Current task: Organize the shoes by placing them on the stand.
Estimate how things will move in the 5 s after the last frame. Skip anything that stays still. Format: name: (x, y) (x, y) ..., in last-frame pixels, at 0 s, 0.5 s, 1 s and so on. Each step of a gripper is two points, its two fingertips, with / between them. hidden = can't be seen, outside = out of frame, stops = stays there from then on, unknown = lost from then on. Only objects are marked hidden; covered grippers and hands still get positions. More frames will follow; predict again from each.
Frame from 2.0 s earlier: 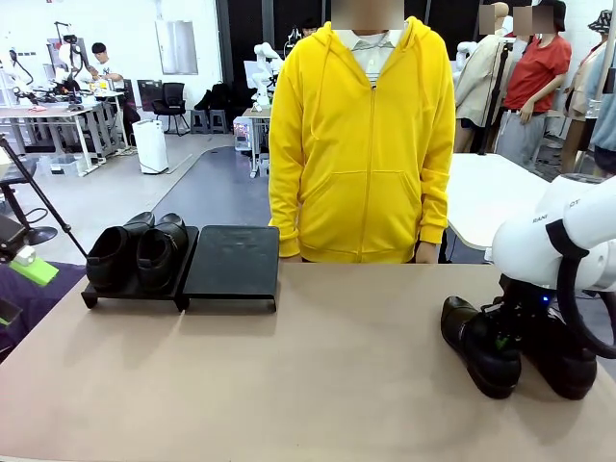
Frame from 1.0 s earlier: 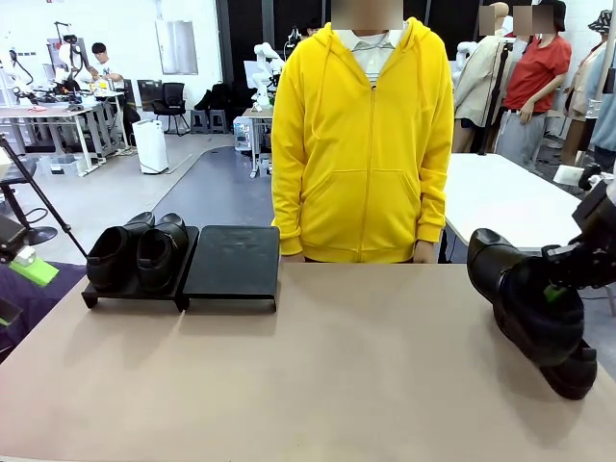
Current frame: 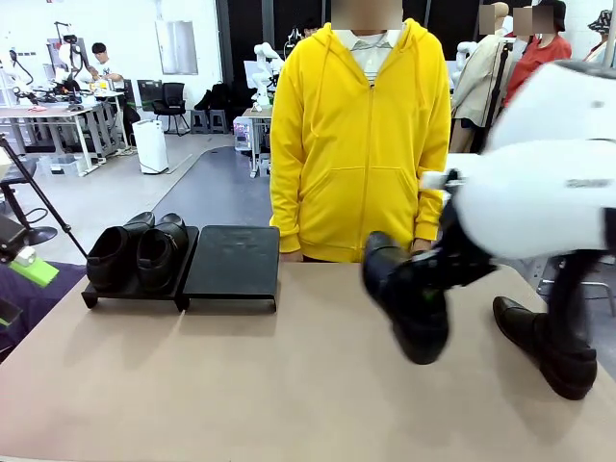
black leather shoe: (406, 297) (351, 332) (296, 367) (286, 375) stops
robot's left gripper: (48, 280)/(16, 313) (48, 280)/(16, 313) (48, 280)/(16, 313) (48, 280)/(16, 313) (48, 280)/(16, 313) (48, 280)/(16, 313) (48, 280)/(16, 313) (48, 280)/(16, 313) (48, 280)/(16, 313) (48, 280)/(16, 313) (113, 275)/(70, 310)
robot's right gripper: (434, 298)/(432, 298) (339, 337)/(336, 337) (309, 371)/(307, 371) (302, 373)/(296, 372) (310, 356)/(280, 349) (408, 317)/(361, 307) (552, 302)/(513, 278) outside outside stops

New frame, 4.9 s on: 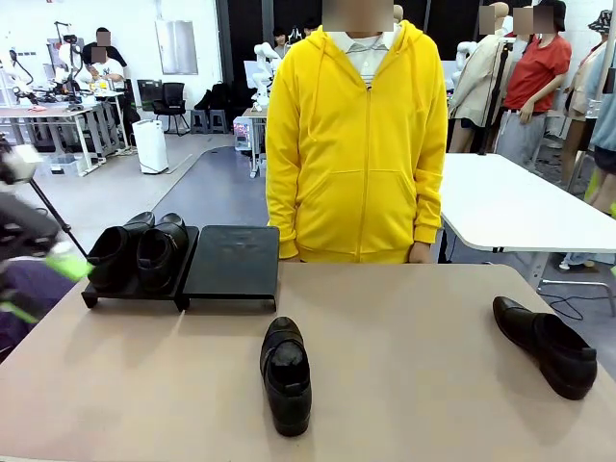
black leather shoe: (286, 376) (286, 376) (286, 376) (286, 376) (286, 376) (286, 376) (286, 376) (288, 376) (308, 357) (232, 334) (158, 320)
robot's left gripper: (72, 278)/(35, 312) (301, 296)/(240, 322) (352, 360)/(296, 362) (355, 345)/(298, 349) (329, 344)/(279, 347) (333, 368)/(285, 372) (328, 372)/(293, 375) (315, 374)/(306, 375) (325, 353)/(324, 353) (302, 316)/(300, 315) (175, 315)/(173, 315)

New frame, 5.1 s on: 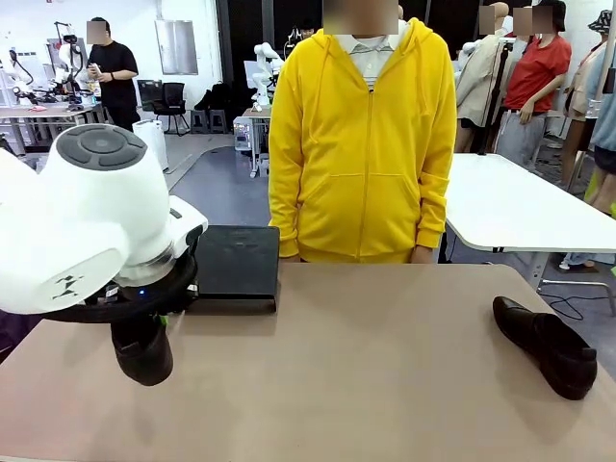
black leather shoe: (145, 324) (163, 325) (166, 294) (186, 253) (199, 253) (206, 253) stops
robot's left gripper: (165, 317)/(163, 317) (181, 320)/(179, 320) (183, 299)/(181, 299) (199, 240)/(198, 239) (216, 251)/(215, 250) (218, 253)/(217, 253) (224, 252)/(212, 249) (233, 231)/(201, 222) (246, 223)/(207, 214) stops

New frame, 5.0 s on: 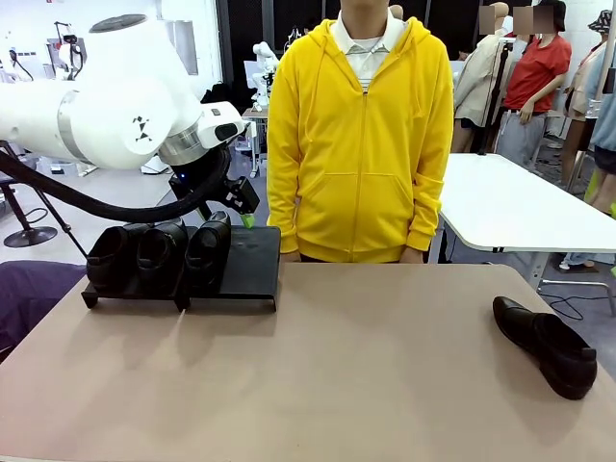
robot's left gripper: (249, 223)/(211, 216) (202, 220)/(162, 229) (100, 241)/(63, 275) (98, 267)/(61, 302) (93, 260)/(56, 295) stops
robot's right gripper: outside outside outside outside outside outside/(565, 309) (578, 309)/(531, 311) (570, 318)/(525, 318) (558, 338)/(515, 336) (553, 345)/(511, 343) (546, 342)/(512, 341)

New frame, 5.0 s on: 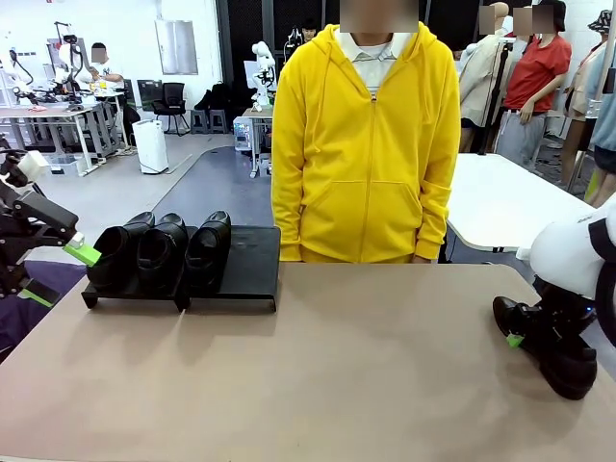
black leather shoe: (549, 346) (547, 347) (546, 344) (585, 296) (569, 281) (484, 287) (386, 288) (337, 317) (323, 346) (321, 363) (316, 367)
robot's right gripper: (546, 342)/(512, 341) (533, 340)/(521, 340) (532, 333)/(530, 333) (570, 274)/(568, 274) (600, 274)/(598, 274) (549, 270)/(547, 269) (362, 273)/(360, 273) (316, 306)/(314, 306) (307, 343)/(305, 343) (308, 352)/(302, 352) (322, 314)/(292, 310)

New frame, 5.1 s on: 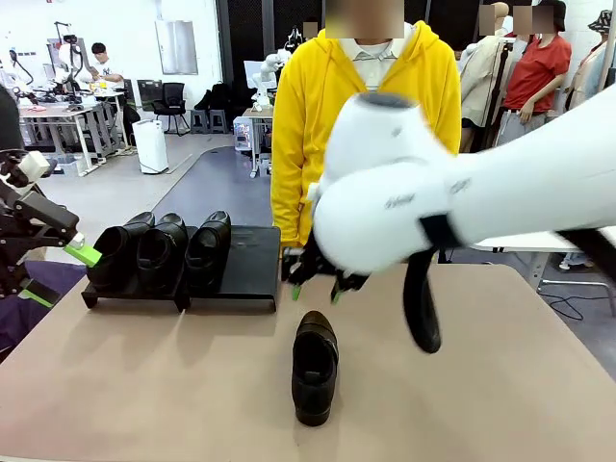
black leather shoe: (315, 368) (315, 368) (315, 368) (315, 368) (315, 368) (315, 368) (315, 368) (315, 368) (315, 368) (315, 365) (315, 355)
robot's left gripper: (94, 261)/(57, 296) (94, 261)/(57, 296) (94, 261)/(57, 296) (94, 261)/(57, 296) (97, 262)/(59, 296) (281, 313)/(230, 334) (322, 348)/(272, 356) (322, 370)/(275, 374) (315, 360)/(274, 365) (304, 364)/(285, 366) (296, 360)/(293, 361)
robot's right gripper: (335, 299)/(299, 294) (505, 288)/(461, 267) outside/(585, 290) (612, 323)/(574, 293) stops

